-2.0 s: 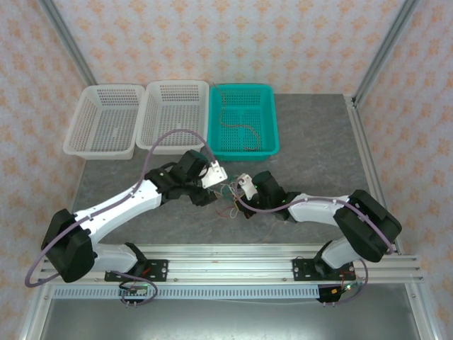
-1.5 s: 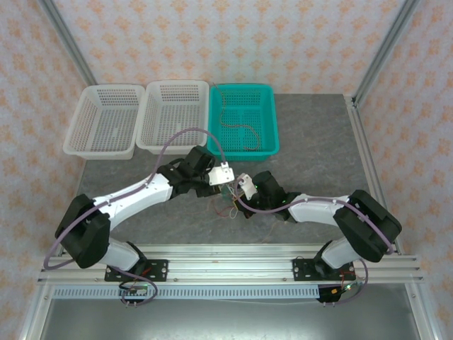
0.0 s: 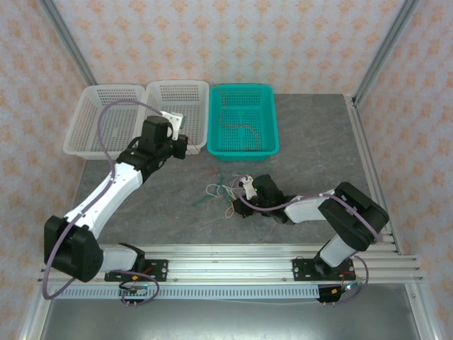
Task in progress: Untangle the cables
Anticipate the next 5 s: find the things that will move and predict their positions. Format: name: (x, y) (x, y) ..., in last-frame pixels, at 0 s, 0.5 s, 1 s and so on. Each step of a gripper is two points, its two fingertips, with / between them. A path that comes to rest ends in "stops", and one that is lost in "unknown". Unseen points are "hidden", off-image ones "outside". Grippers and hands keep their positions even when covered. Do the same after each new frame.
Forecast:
red cable: (211, 169) (194, 157) (164, 132) (208, 96) (234, 101) (238, 126) (243, 133) stops
green cable: (215, 193) (215, 193) (222, 186) (222, 191) (222, 191) (222, 191) (222, 191) (222, 191) (222, 191) (225, 191) (229, 189)
green cable: (226, 188) (226, 190) (231, 184) (232, 188) (232, 188) (232, 188) (232, 188) (233, 189) (235, 191) (240, 197) (249, 199)
white cable: (225, 191) (226, 193) (232, 188) (237, 193) (238, 193) (238, 193) (238, 193) (238, 194) (239, 196) (241, 198) (247, 199)
white cable: (233, 203) (235, 205) (240, 203) (250, 205) (251, 205) (251, 205) (251, 205) (251, 206) (251, 207) (246, 209) (251, 212)
white cable: (238, 188) (239, 189) (243, 190) (251, 192) (252, 193) (252, 193) (252, 193) (252, 193) (253, 197) (251, 200) (257, 204)
robot's left gripper: (184, 138)/(184, 138) (155, 132)/(155, 132) (142, 121)/(142, 121) (173, 71)/(173, 71) (225, 68)/(225, 68) (223, 109)/(233, 110) (199, 96)/(219, 97) (192, 178)/(210, 182) (198, 194)/(211, 199) (207, 201)/(214, 204) (203, 198)/(203, 198)
robot's right gripper: (233, 204)/(235, 203) (234, 207)/(238, 205) (235, 206)/(243, 203) (241, 185)/(259, 176) (258, 182)/(278, 176) (259, 182)/(280, 177) (258, 179)/(280, 176) (236, 190)/(251, 188) (230, 191)/(240, 189) (235, 190)/(236, 190) (242, 194)/(243, 194)

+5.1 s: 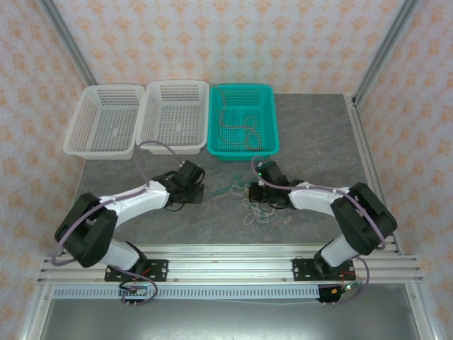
green cable: (231, 188) (232, 188) (236, 188) (235, 186) (220, 169) (185, 131) (182, 105) (177, 123) stops
green cable: (253, 199) (253, 200) (253, 202) (253, 202) (258, 200) (257, 198) (257, 198) (257, 198) (242, 200) (233, 203) (234, 204)
white cable: (250, 199) (250, 199) (248, 200) (249, 200) (254, 198) (253, 198) (253, 198) (254, 198) (236, 200) (229, 202) (231, 203)
white cable: (254, 212) (255, 213) (253, 215) (254, 216) (260, 213) (258, 212) (258, 212) (260, 213) (251, 215) (244, 215) (244, 215)
white cable: (260, 205) (262, 206) (260, 208) (261, 207) (263, 206) (263, 205) (263, 205) (263, 205) (252, 204) (248, 203) (248, 201)
robot's left gripper: (196, 194)/(196, 194) (201, 190)/(208, 192) (218, 185)/(224, 192) (215, 186)/(215, 186) (188, 169)/(188, 169) (159, 149)/(159, 149) (153, 115)/(153, 115) (154, 110)/(167, 106) (185, 145)/(197, 146) (194, 171)/(205, 173) (223, 186)/(228, 187)
robot's right gripper: (251, 193)/(251, 193) (252, 193)/(253, 193) (247, 196)/(248, 196) (247, 195)/(249, 196) (252, 196)/(255, 197) (254, 197)/(255, 197) (254, 196)/(255, 197) (256, 197)/(257, 197) (235, 200)/(236, 200) (227, 187)/(238, 184) (252, 179)/(269, 178)

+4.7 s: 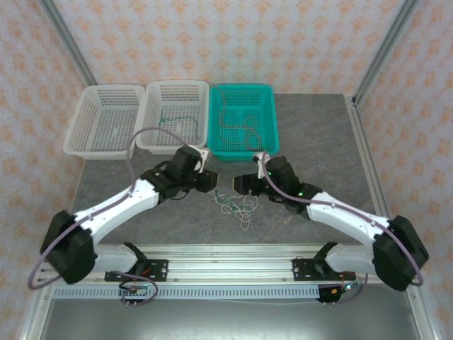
green cable: (233, 203) (234, 204) (235, 203) (237, 197) (234, 193) (236, 189) (235, 183) (229, 175) (232, 181) (228, 187) (228, 187)
white cable: (229, 202) (231, 203) (233, 202) (238, 205) (238, 211) (238, 214) (238, 216) (236, 214) (234, 212) stops
white cable: (244, 215) (244, 215) (245, 215) (247, 216) (243, 221) (242, 222) (240, 222) (239, 222) (238, 223) stops
white cable: (248, 202) (248, 201) (249, 200) (248, 206) (245, 212) stops
robot's left gripper: (206, 176)/(215, 178) (223, 191)/(227, 192) (228, 192)/(229, 192) (238, 173)/(238, 173) (238, 171)/(239, 171) (237, 170)/(237, 170) (235, 167)/(235, 167) (209, 155)/(209, 155) (217, 158)/(224, 160) (221, 169)/(233, 168) (236, 169)/(236, 169)
robot's right gripper: (235, 180)/(248, 178) (254, 178)/(272, 177) (255, 177)/(273, 176) (242, 189)/(257, 185) (230, 190)/(243, 184) (236, 185)/(244, 178) (227, 195)/(232, 191) (227, 185)/(227, 185) (233, 200)/(233, 200) (232, 205)/(233, 204) (234, 204)/(235, 203)

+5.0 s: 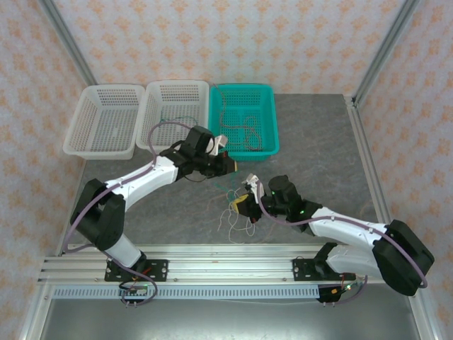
green cable: (228, 187) (231, 183) (244, 181) (257, 179) (265, 178) (253, 180) (224, 171) (185, 143) (170, 117) (182, 119) (181, 120)
white cable: (234, 211) (234, 211) (242, 208) (250, 205) (256, 202) (257, 201) (249, 198) (238, 197) (233, 200) stops
white cable: (239, 226) (239, 226) (243, 223) (246, 220) (249, 218) stops
white cable: (243, 211) (243, 211) (250, 208) (258, 205) (264, 202) (265, 202) (263, 203) (260, 204) stops
robot's left gripper: (236, 169)/(236, 169) (229, 165)/(241, 161) (239, 170)/(239, 170) (216, 172)/(216, 172) (217, 172)/(217, 172) (202, 167)/(203, 167) (181, 147)/(181, 147) (152, 125)/(152, 125) (124, 74)/(124, 74) (167, 98)/(167, 98) (164, 107)/(184, 110)
robot's right gripper: (234, 204)/(235, 203) (237, 202)/(237, 201) (238, 199)/(239, 198) (270, 175)/(270, 175) (283, 175)/(283, 176) (299, 174)/(299, 178) (292, 171)/(306, 184) (244, 177)/(261, 177) (243, 173)/(261, 172) (248, 174)/(266, 172) (247, 173)/(266, 171)

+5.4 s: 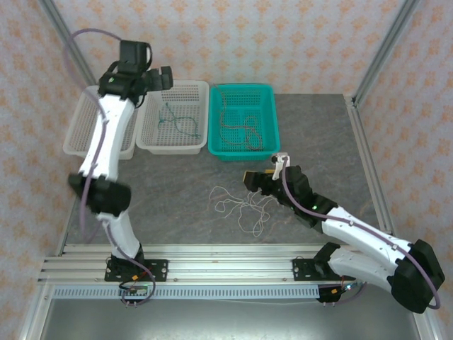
white cable: (233, 200) (233, 200) (233, 200) (234, 203) (235, 201) (228, 184) (217, 162) (185, 134) (120, 114) (118, 119) (116, 123)
robot's left gripper: (136, 79)/(165, 77) (194, 159)/(218, 164) (209, 173)/(224, 187) (216, 186)/(224, 197) (222, 193)/(222, 193) (226, 184)/(226, 185) (178, 136)/(178, 136) (130, 99)/(130, 99) (104, 53)/(104, 53) (62, 34)/(62, 34) (94, 95)/(98, 92)
robot's right gripper: (248, 172)/(266, 172) (244, 184)/(263, 182) (244, 185)/(263, 182) (248, 183)/(267, 181) (246, 185)/(265, 182) (233, 194)/(249, 191) (245, 198)/(255, 196) (247, 196)/(259, 195) (246, 191)/(262, 191) (252, 179)/(271, 179) (254, 176)/(272, 178)

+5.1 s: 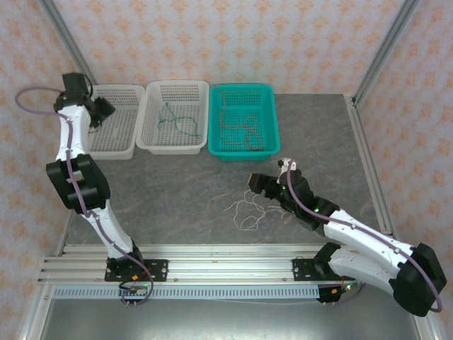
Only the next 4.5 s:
white cable: (247, 215) (247, 215) (247, 215) (247, 215) (247, 214) (245, 206) (236, 179) (216, 123) (150, 68) (112, 107)
white cable: (265, 204) (265, 204) (265, 204) (265, 204) (264, 204) (262, 201) (256, 198) (246, 192) (242, 188) (243, 186)
robot's left gripper: (100, 117)/(108, 110) (102, 95)/(118, 83) (208, 176)/(224, 180) (222, 202)/(229, 210) (224, 205)/(227, 208) (228, 196)/(228, 196) (233, 171)/(233, 171) (191, 108)/(191, 109) (130, 46)/(130, 46) (68, 39)/(68, 39)
robot's right gripper: (253, 176)/(272, 179) (256, 174)/(276, 176) (258, 178)/(278, 181) (261, 178)/(280, 182) (262, 178)/(281, 184) (251, 188)/(272, 185) (235, 181)/(251, 168) (237, 188)/(247, 181) (236, 190)/(252, 180) (248, 178)/(270, 168)

